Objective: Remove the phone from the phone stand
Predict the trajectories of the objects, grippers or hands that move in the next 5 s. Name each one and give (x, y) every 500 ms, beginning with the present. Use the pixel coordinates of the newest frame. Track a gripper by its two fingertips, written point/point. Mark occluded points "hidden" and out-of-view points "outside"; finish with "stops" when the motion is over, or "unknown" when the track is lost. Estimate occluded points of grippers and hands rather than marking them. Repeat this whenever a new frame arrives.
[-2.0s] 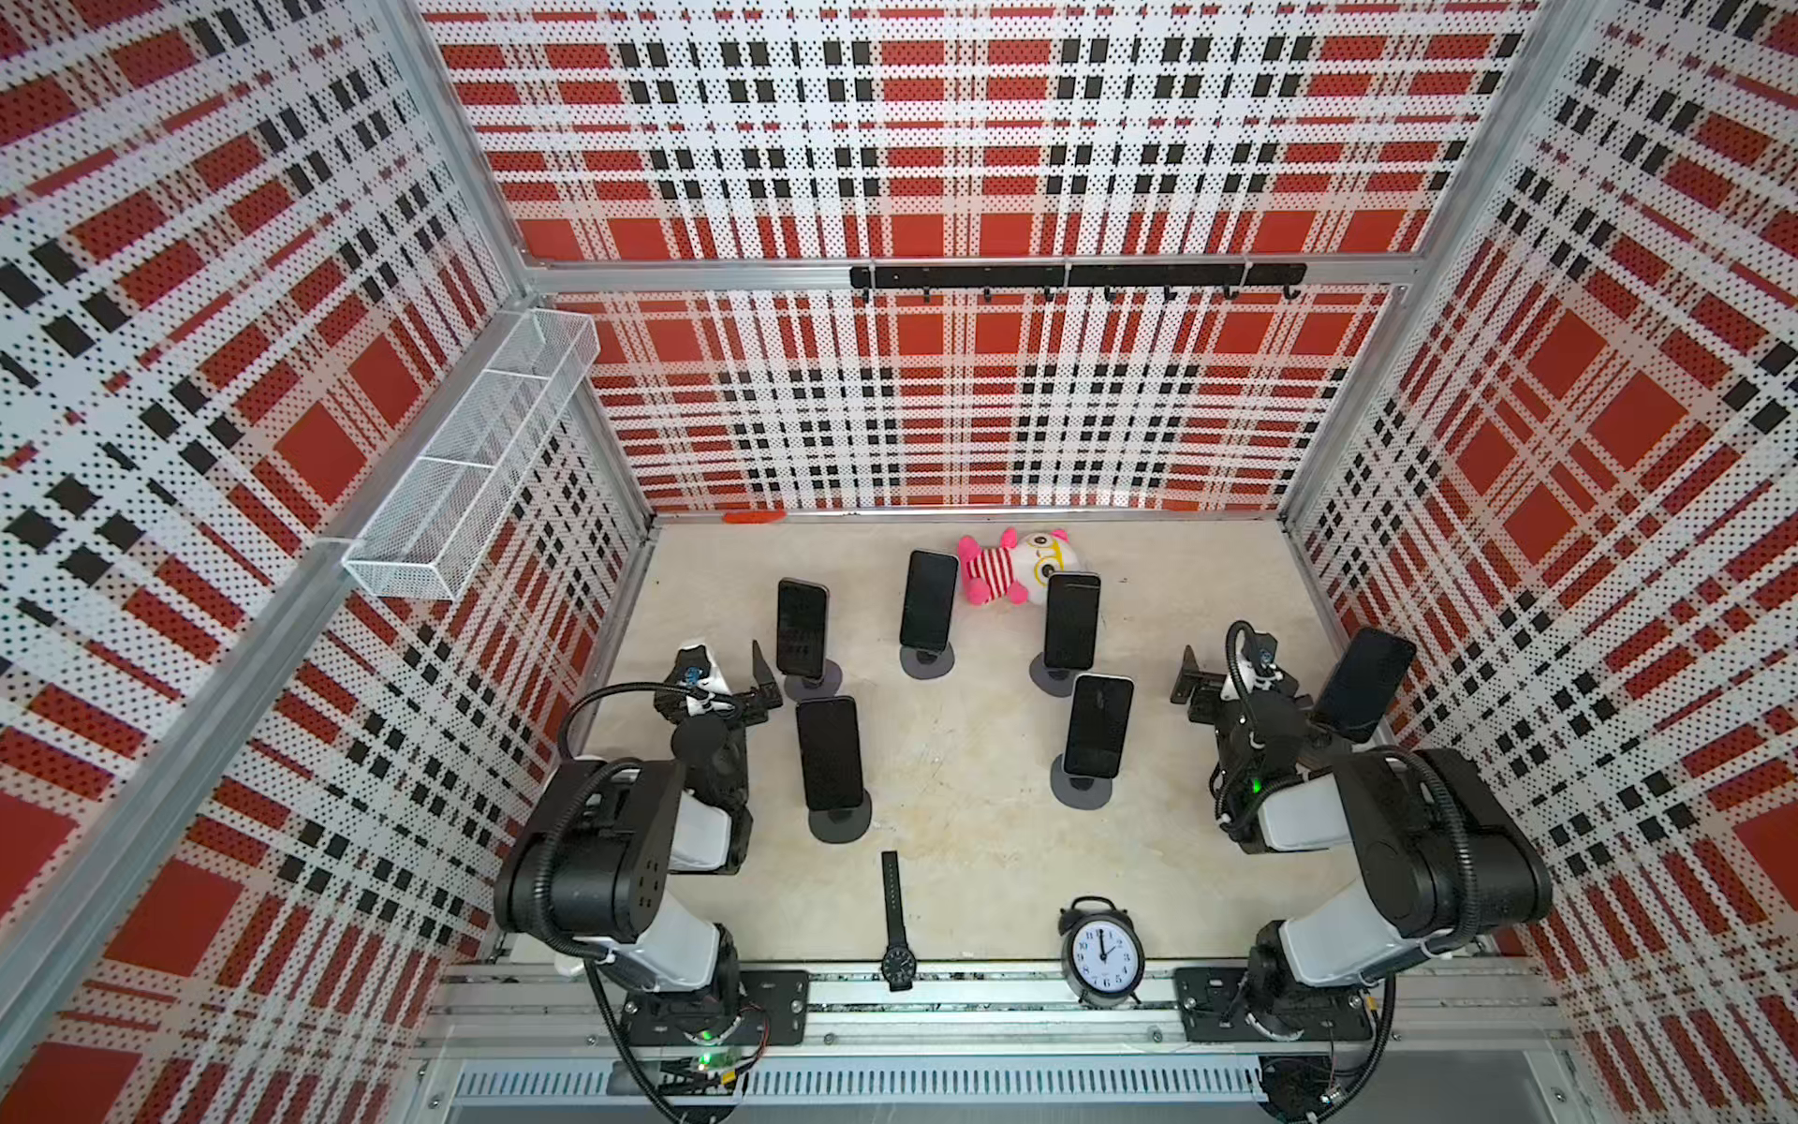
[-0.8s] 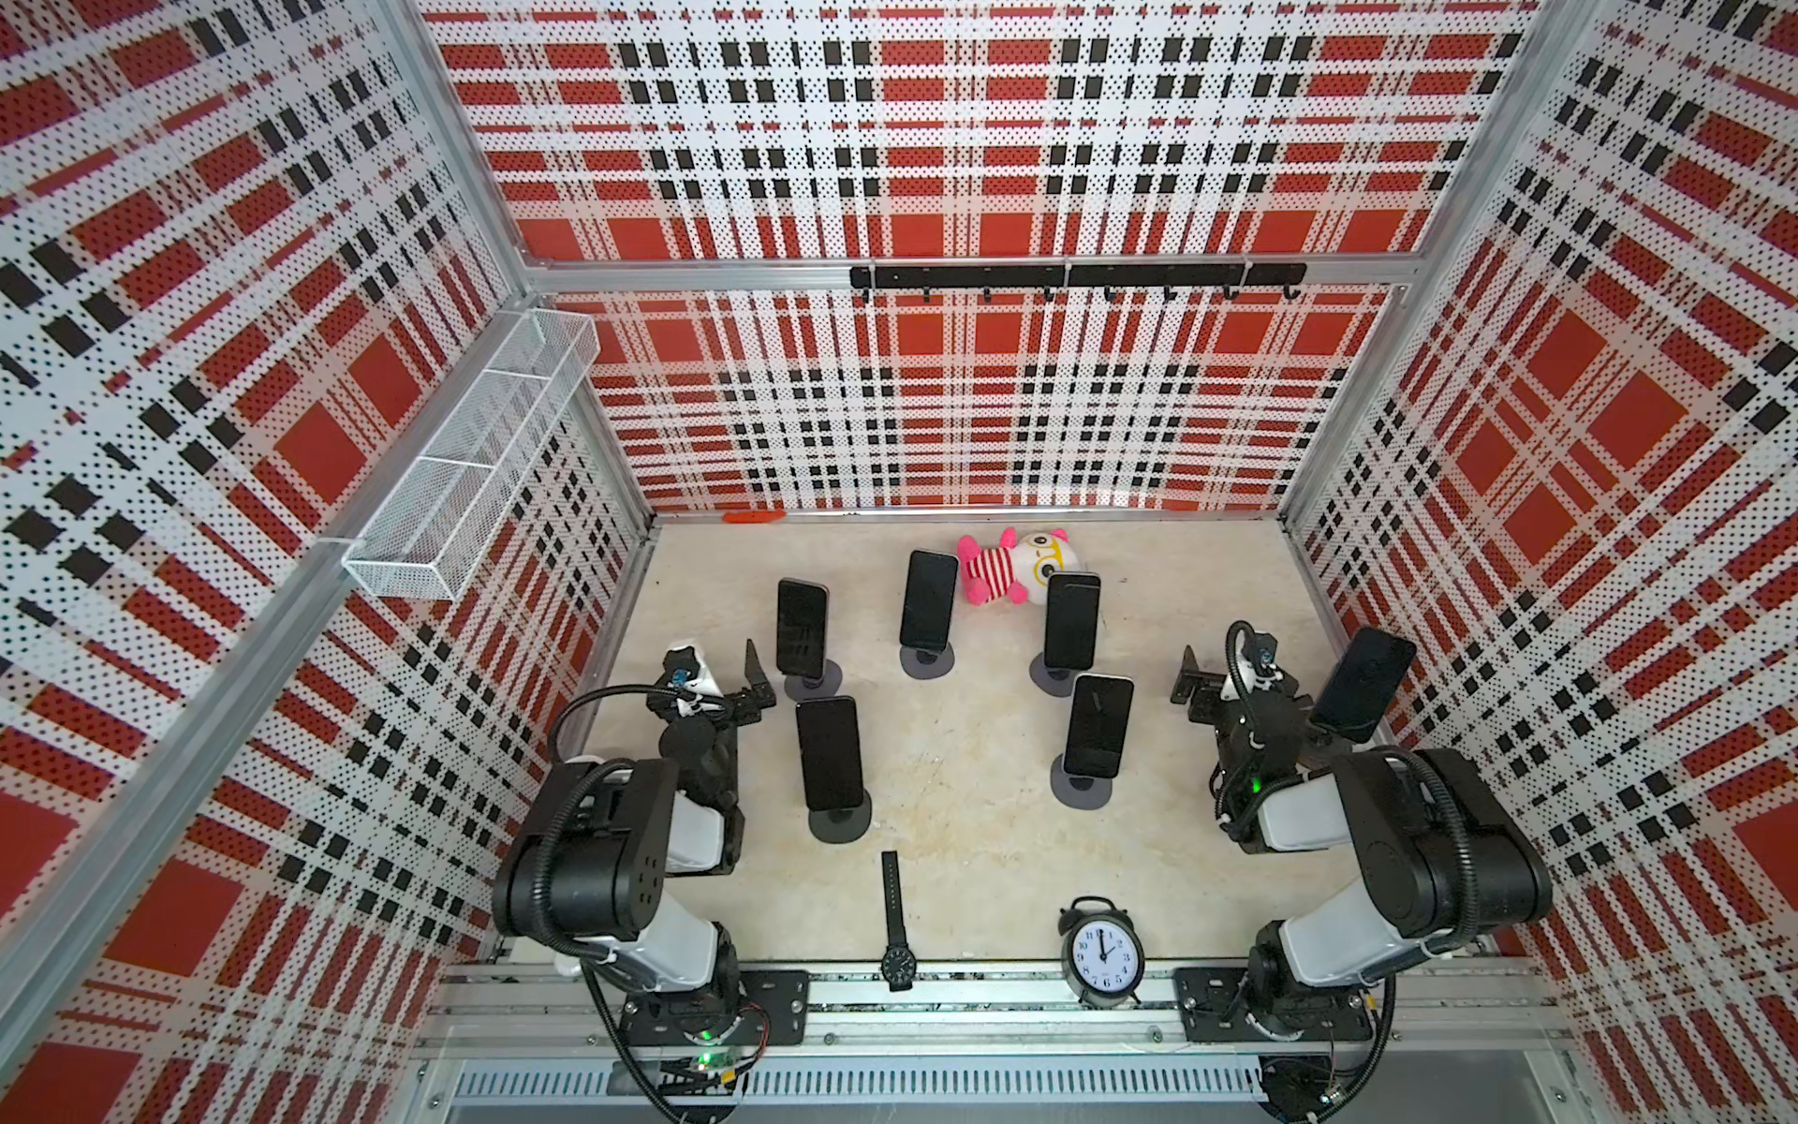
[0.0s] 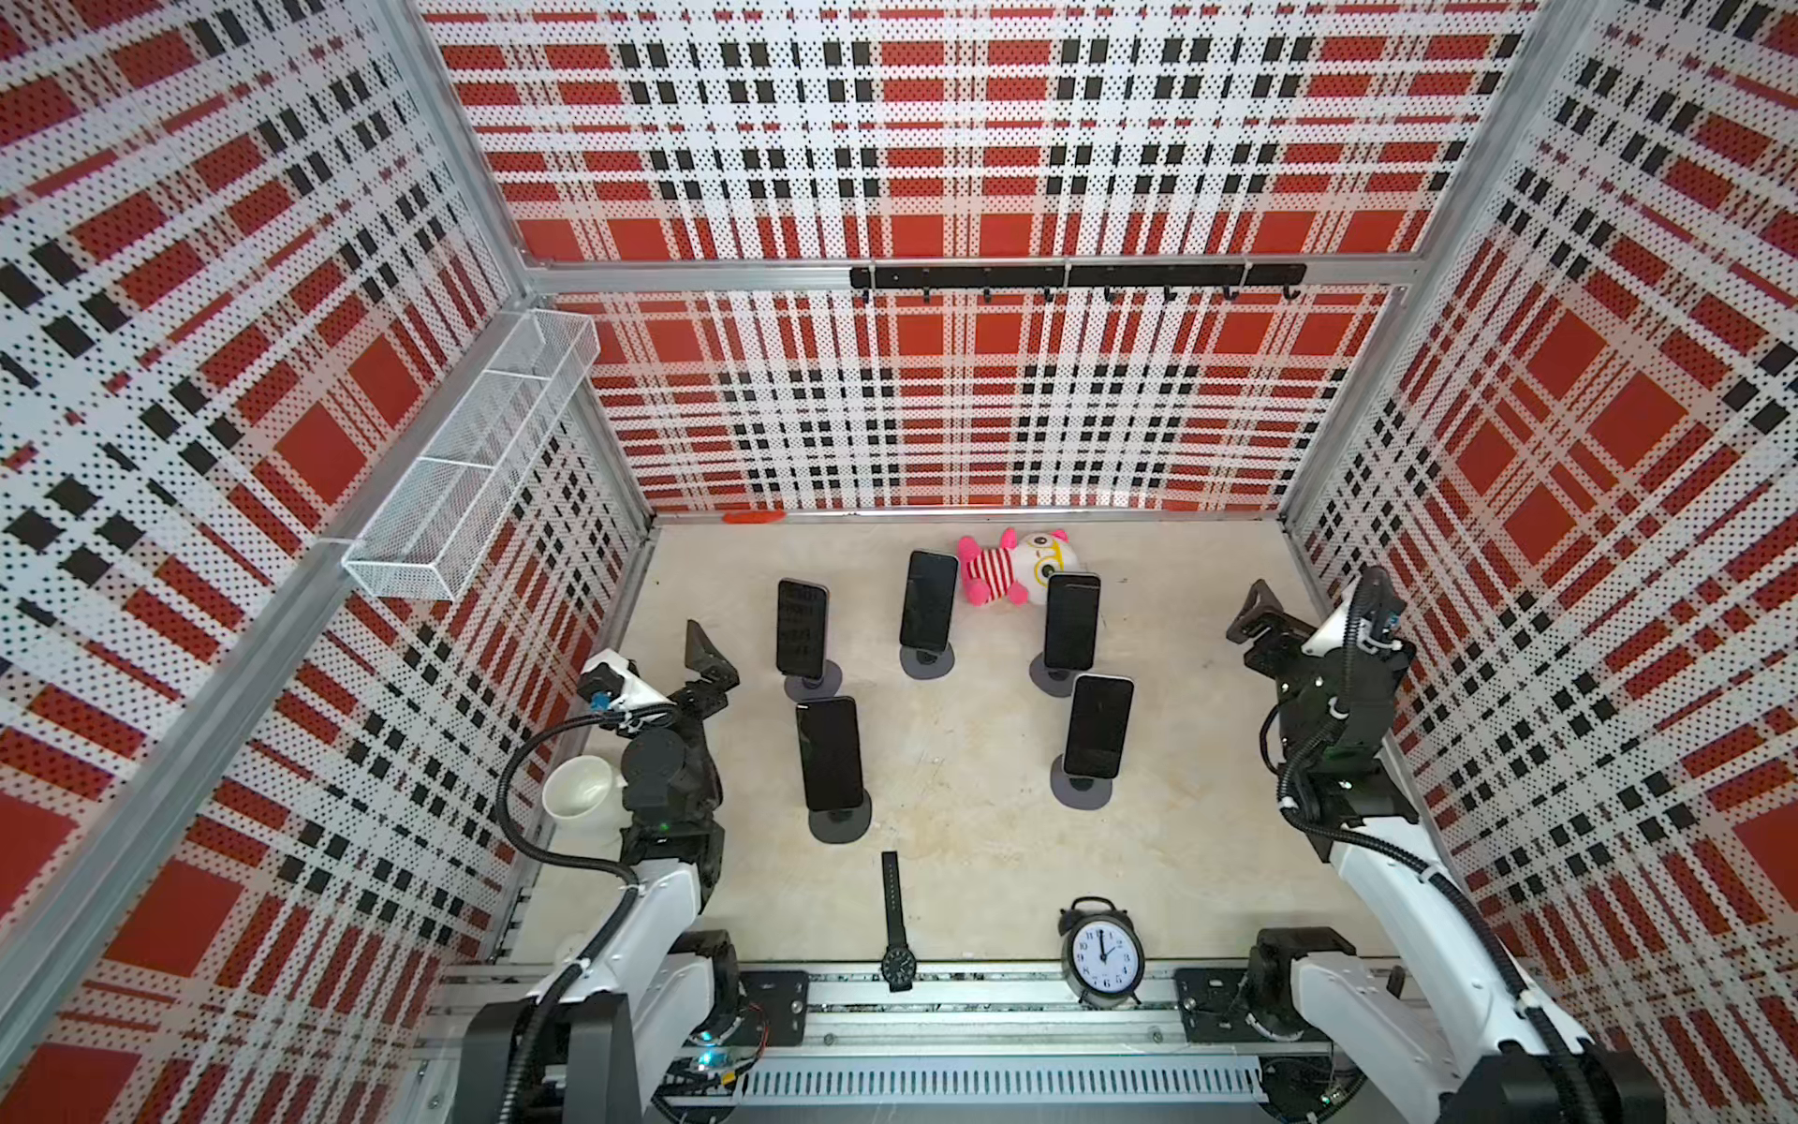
robot's left gripper: (629, 662)/(692, 624) (665, 692)/(723, 650) (670, 705)/(729, 661) (652, 713)/(706, 663) (650, 721)/(702, 668) (645, 727)/(696, 674) (642, 737)/(689, 680) stops
robot's right gripper: (1258, 583)/(1327, 618) (1155, 592)/(1223, 620) (1079, 646)/(1154, 671) (1076, 679)/(1147, 693) (1073, 689)/(1137, 704) stops

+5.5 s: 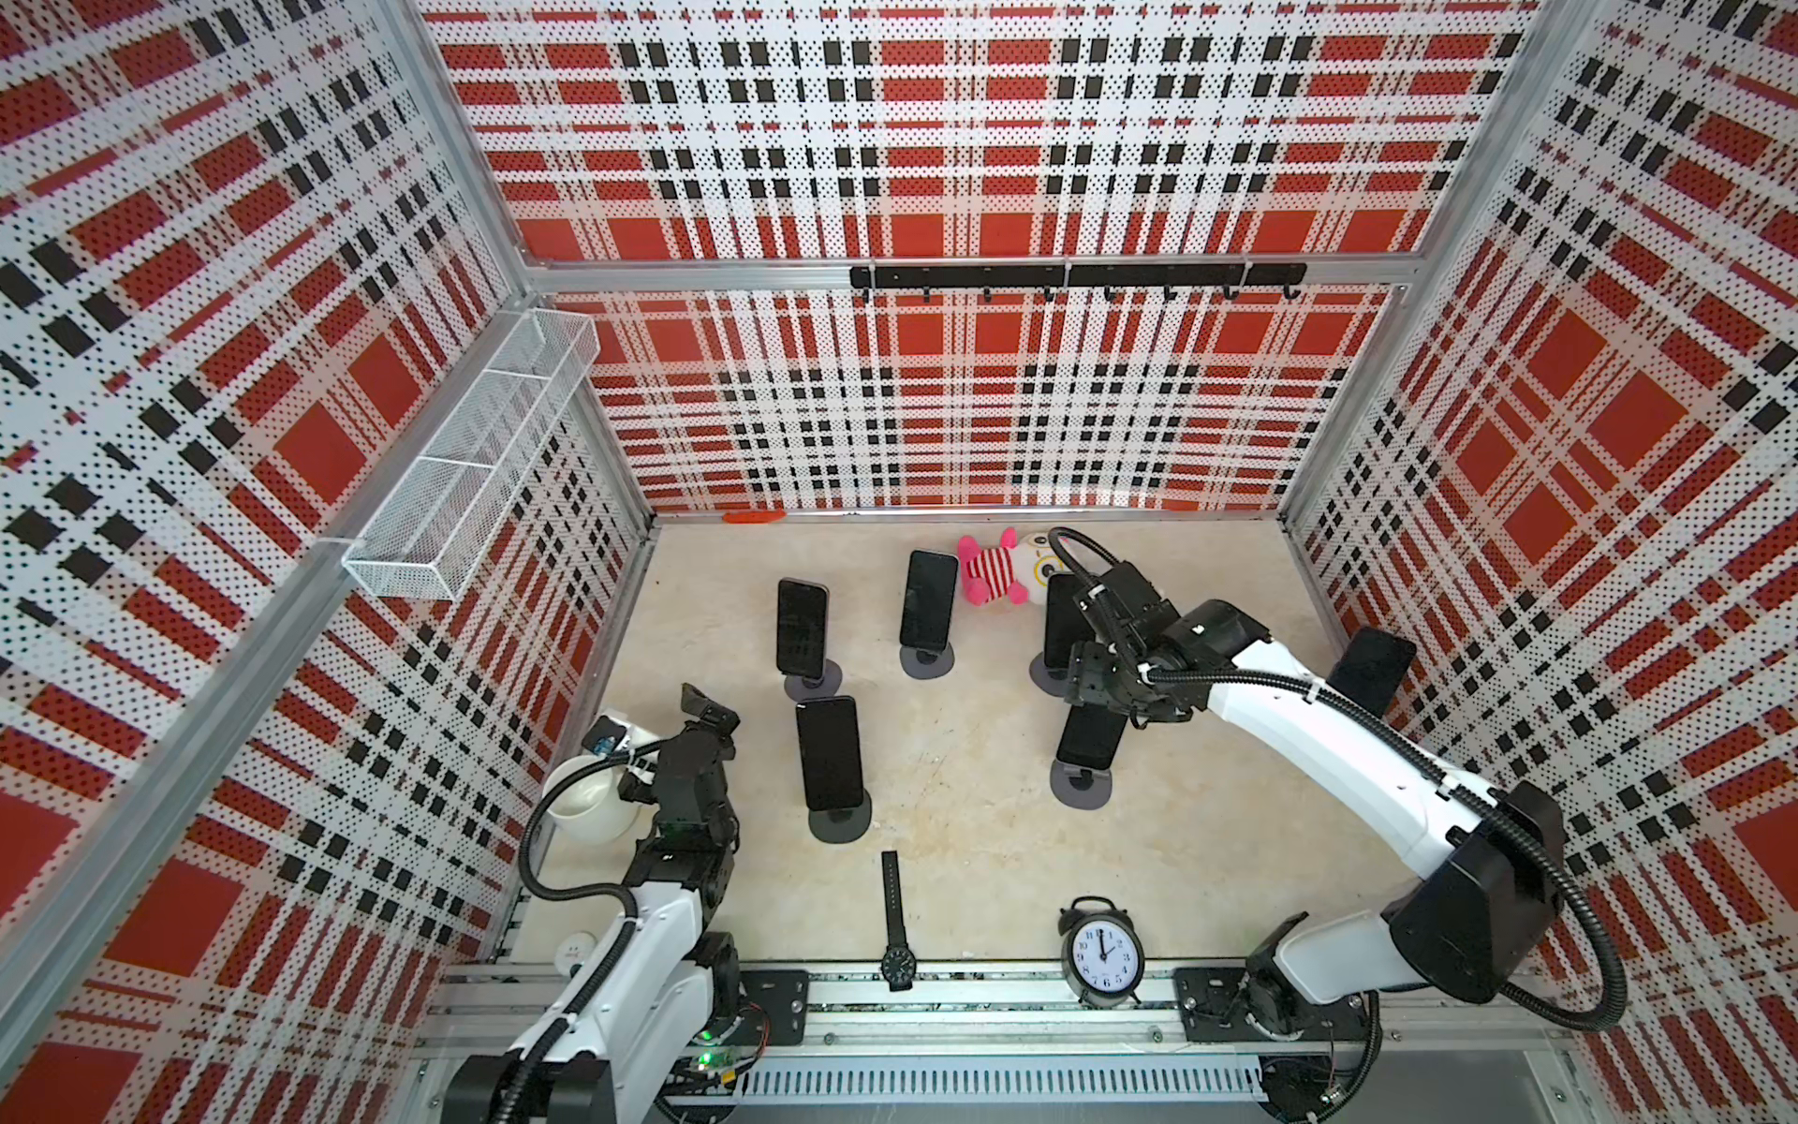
black smartphone: (1096, 719) (1103, 712) (1114, 706) (1166, 698) (1206, 724) (1194, 769) (1172, 814) (1166, 848) (1160, 871) stops
robot's left gripper: (641, 746)/(688, 688) (627, 749)/(673, 688) (603, 708)/(647, 643) (724, 638)/(792, 595) (823, 586)/(906, 565) (880, 590)/(962, 591) (922, 650)/(997, 660) (925, 666)/(998, 680) stops
robot's right gripper: (1074, 684)/(1131, 696) (1080, 676)/(1139, 688) (1091, 672)/(1150, 683) (1148, 657)/(1209, 672) (1192, 679)/(1255, 696) (1171, 731)/(1232, 744) (1149, 786)/(1210, 797) (1139, 825)/(1199, 839) stops

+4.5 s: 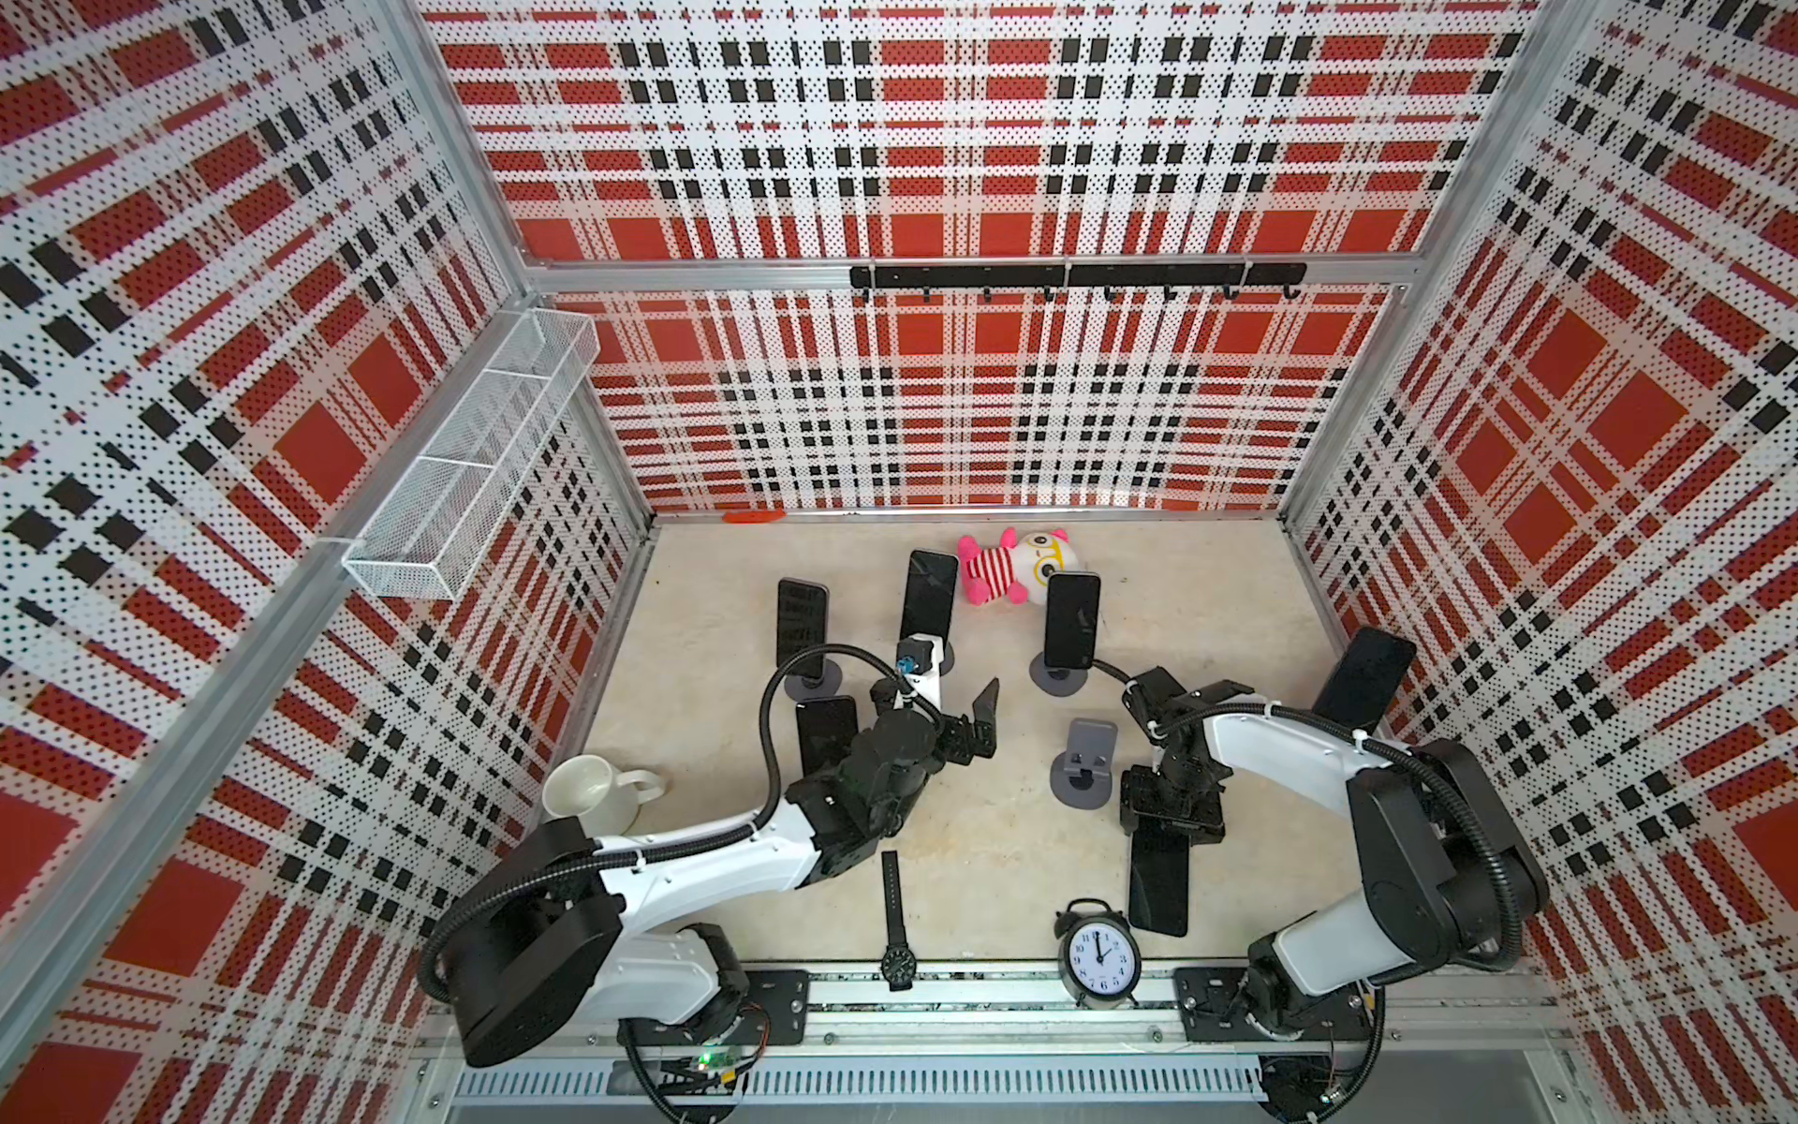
robot's right gripper: (1130, 830)/(1187, 842) (1131, 830)/(1188, 841) (1132, 829)/(1188, 839) (1129, 825)/(1194, 839) (1128, 820)/(1192, 833) (1114, 721)/(1185, 738) (1070, 724)/(1124, 724) (1063, 713)/(1112, 705) (1041, 740)/(1080, 730) stops

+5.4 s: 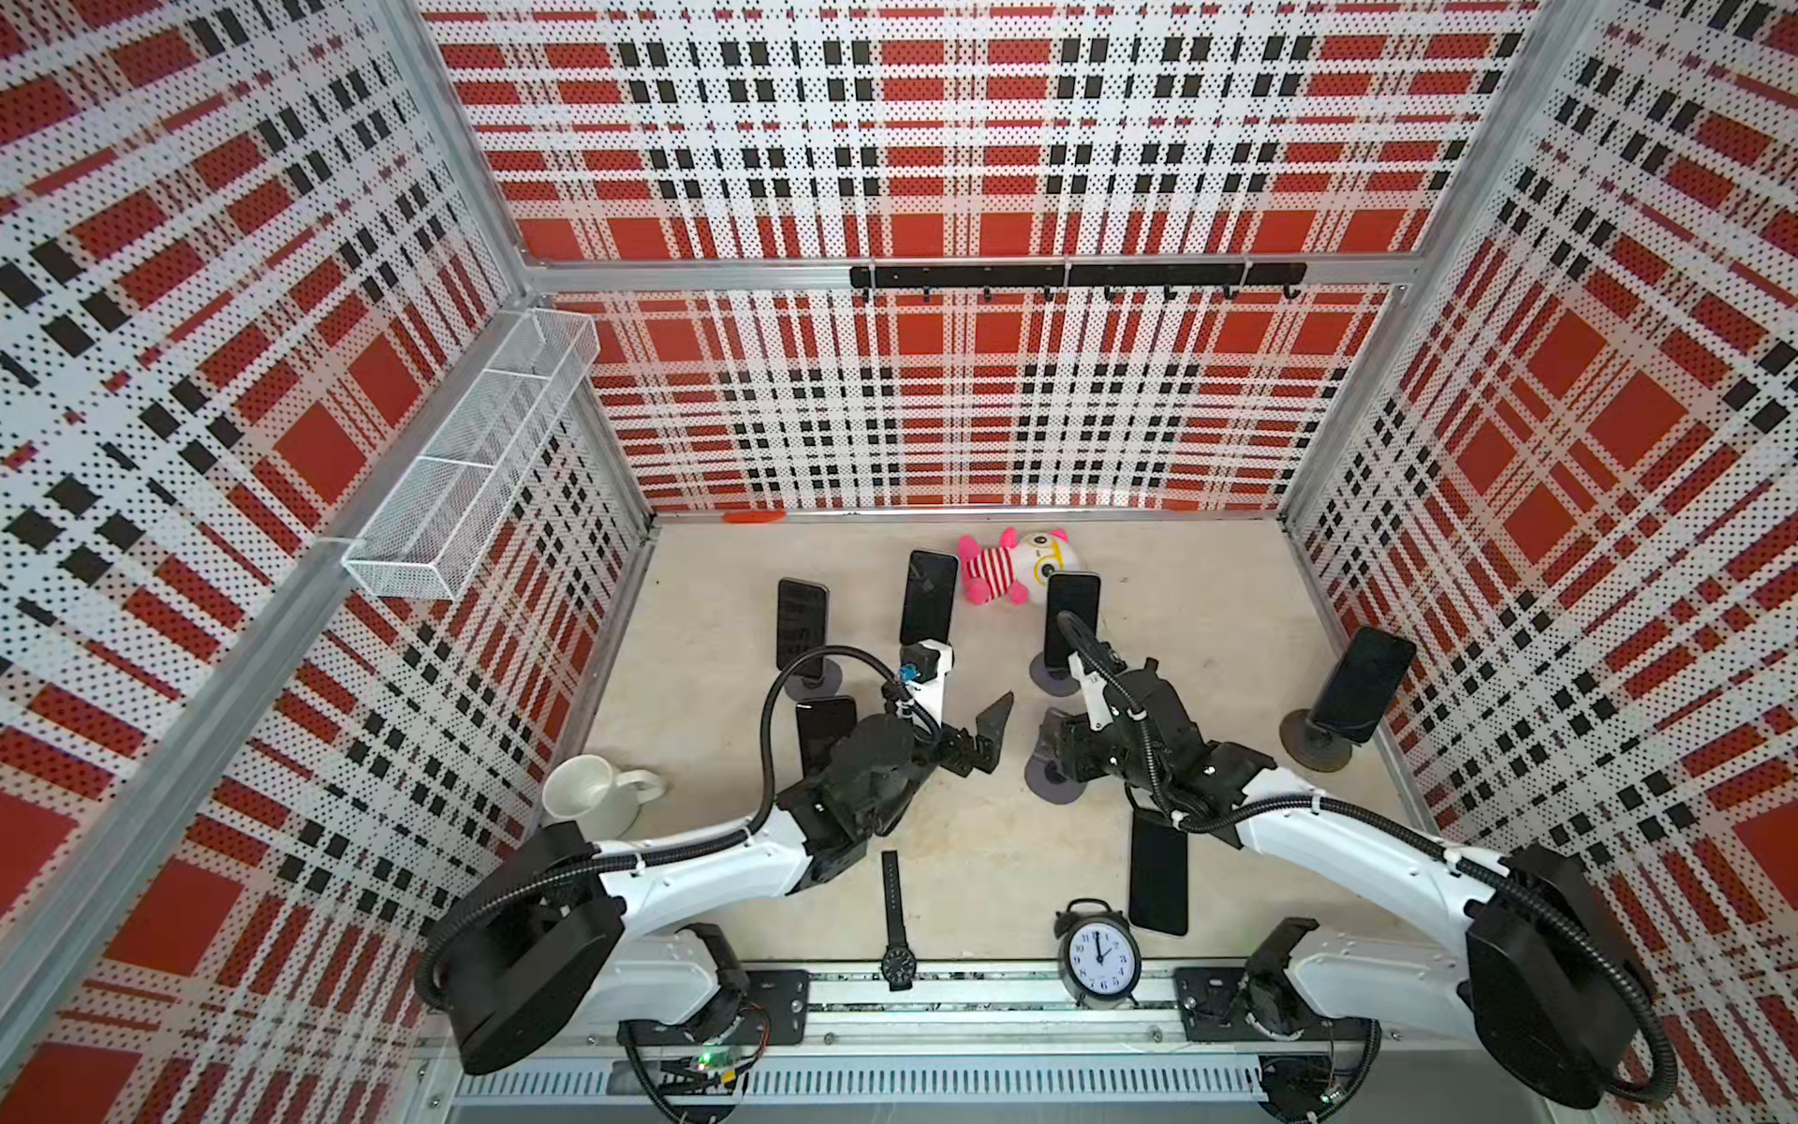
grey phone stand: (1056, 759) (1053, 762) (1049, 764) (1073, 759) (1186, 731) (1177, 691) (1138, 576) (1104, 570) stops
robot's left gripper: (943, 670)/(1010, 697) (943, 671)/(1010, 697) (941, 671)/(1009, 697) (937, 670)/(1004, 695) (983, 669)/(1059, 710) (988, 647)/(1069, 690) (876, 596)/(953, 615) (742, 594)/(825, 589) (730, 606)/(811, 598) (745, 617)/(823, 611) (714, 635)/(787, 616)
robot's right gripper: (1043, 729)/(1074, 723) (1058, 737)/(1071, 734) (1061, 739)/(1065, 738) (1099, 728)/(1101, 728) (1217, 700)/(1220, 701) (1209, 655)/(1211, 657) (1164, 549)/(1165, 550) (1128, 540)/(1130, 541) (1128, 549)/(1131, 550) (1130, 543)/(1156, 551) (1110, 540)/(1149, 543)

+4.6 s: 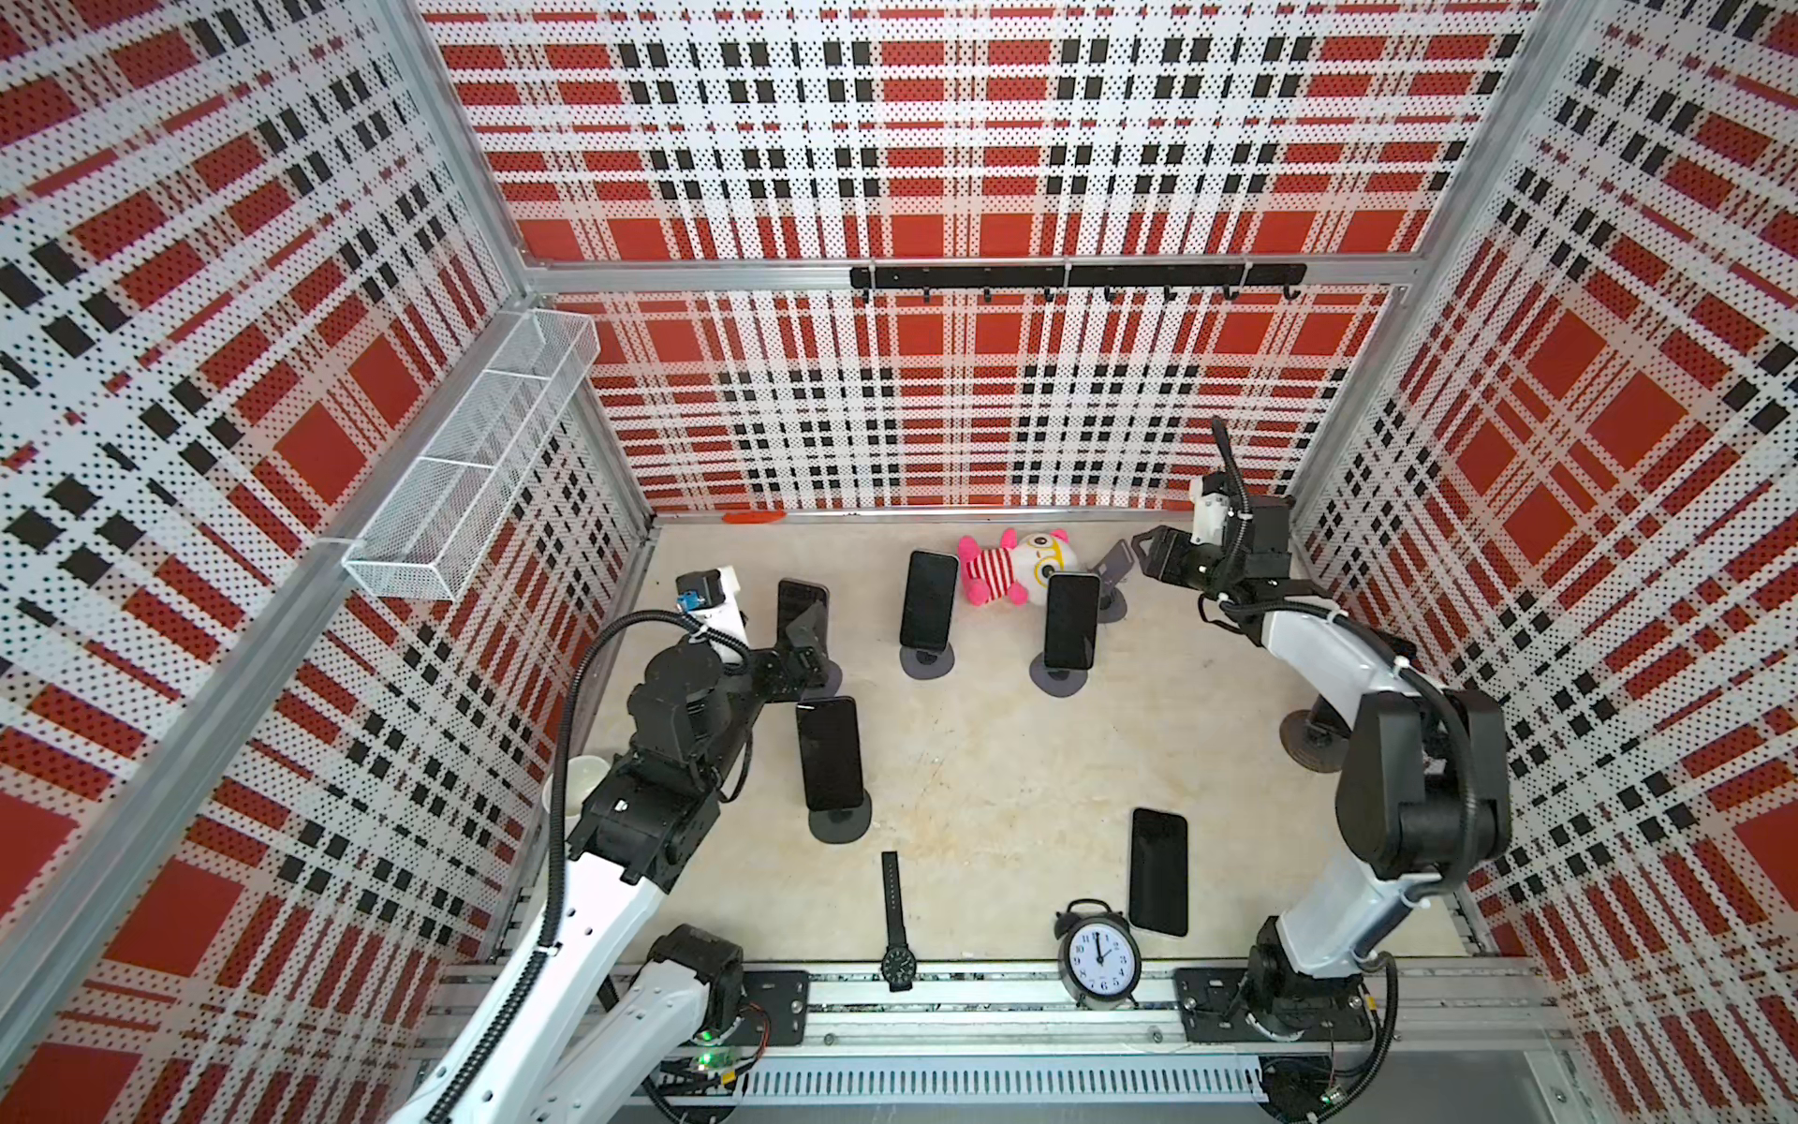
robot's left gripper: (745, 615)/(822, 608) (713, 638)/(787, 618) (708, 654)/(777, 627) stops
robot's right gripper: (1135, 539)/(1165, 547) (1085, 548)/(1127, 547) (1056, 588)/(1125, 587) (1046, 578)/(1116, 581) (1040, 567)/(1110, 572) (1040, 578)/(1108, 582) (1047, 578)/(1104, 583) (1050, 579)/(1100, 583) (1052, 580)/(1103, 583) (1060, 566)/(1113, 569) (1022, 607)/(1072, 598)

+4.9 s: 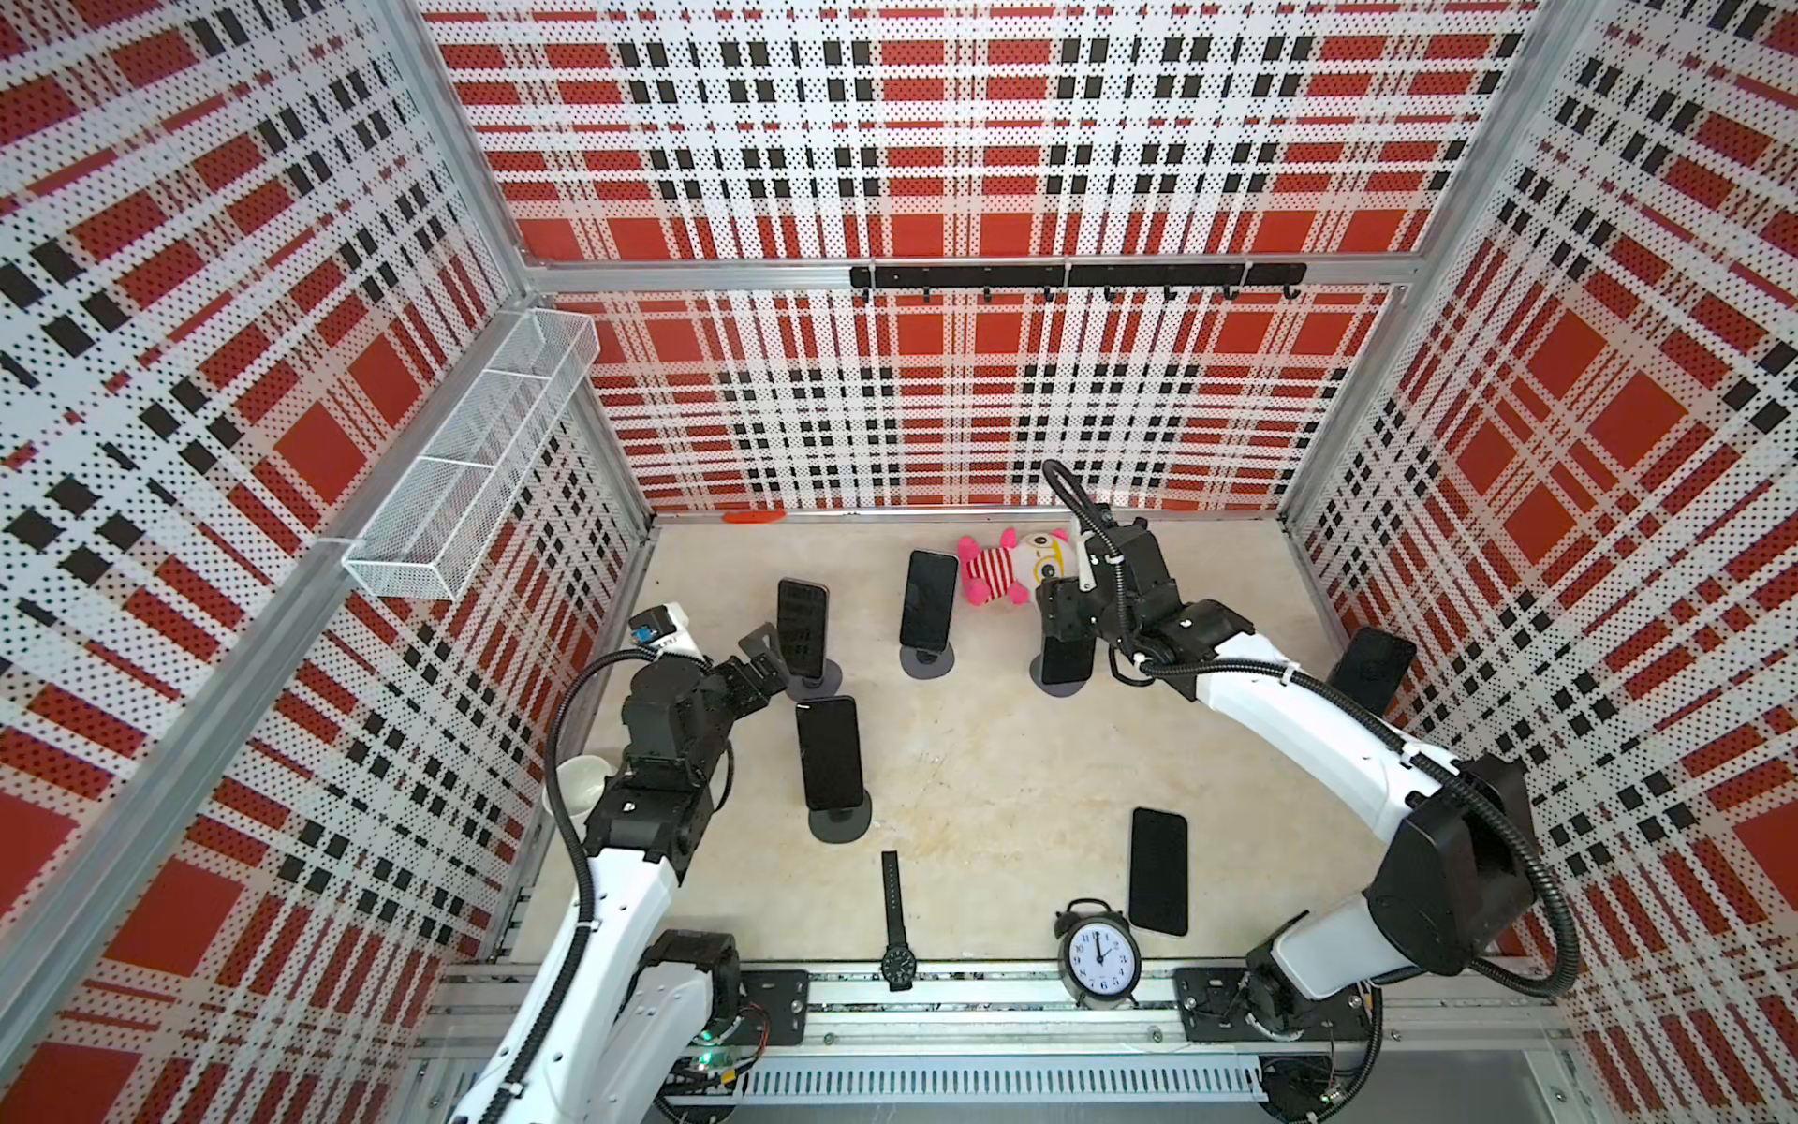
black smartphone: (1068, 635) (1011, 710) (1025, 776) (1056, 818) (1069, 836) stops
robot's right gripper: (1038, 593)/(1089, 587) (970, 666)/(1017, 648) (975, 727)/(1024, 718) (1023, 774)/(1076, 774) (1038, 790)/(1091, 791) stops

